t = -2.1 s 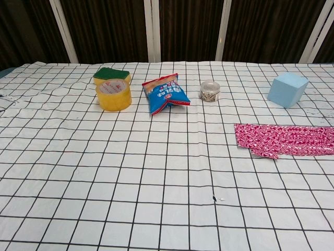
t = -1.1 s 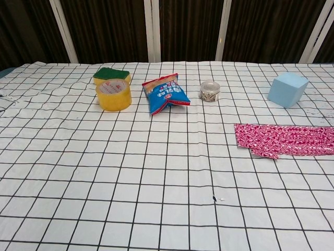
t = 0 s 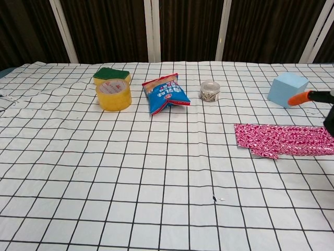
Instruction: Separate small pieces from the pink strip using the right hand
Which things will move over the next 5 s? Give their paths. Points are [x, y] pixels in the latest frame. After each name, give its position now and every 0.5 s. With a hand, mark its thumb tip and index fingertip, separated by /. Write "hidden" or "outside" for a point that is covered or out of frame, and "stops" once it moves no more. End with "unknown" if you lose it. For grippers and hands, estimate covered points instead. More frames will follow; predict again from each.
pink patterned card: [248, 136] [248, 136] [248, 136] [244, 137] [232, 140] [219, 143] [209, 145] stops
pink patterned card: [255, 138] [255, 138] [255, 138] [255, 138] [255, 138] [255, 138] [255, 138] [255, 138] [255, 138] [256, 138] [255, 145]
right robot hand: [327, 124]/[289, 102] [287, 138]/[256, 122] [277, 147]/[249, 134] [272, 151]/[245, 139] [260, 155]/[233, 141] [246, 157]/[220, 144] [243, 152]/[217, 140] [267, 136]/[241, 124] [277, 144]/[252, 133] [280, 149]/[254, 137] [281, 156]/[253, 144]

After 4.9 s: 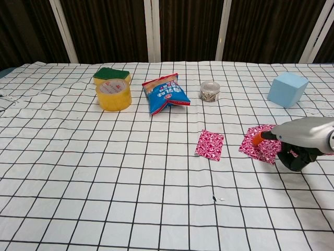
pink patterned card: [255, 144] [255, 152] [265, 165] [269, 168] [270, 169] [270, 169] [268, 169] [279, 185] [286, 195] stops
right robot hand: [280, 155]/[253, 143] [283, 163]/[254, 151] [296, 173]/[265, 162] [309, 182]/[273, 170] [313, 185]/[277, 171] [304, 175]/[271, 162] [299, 179]/[266, 165] [316, 200]/[276, 181] [318, 197]/[277, 178] outside outside

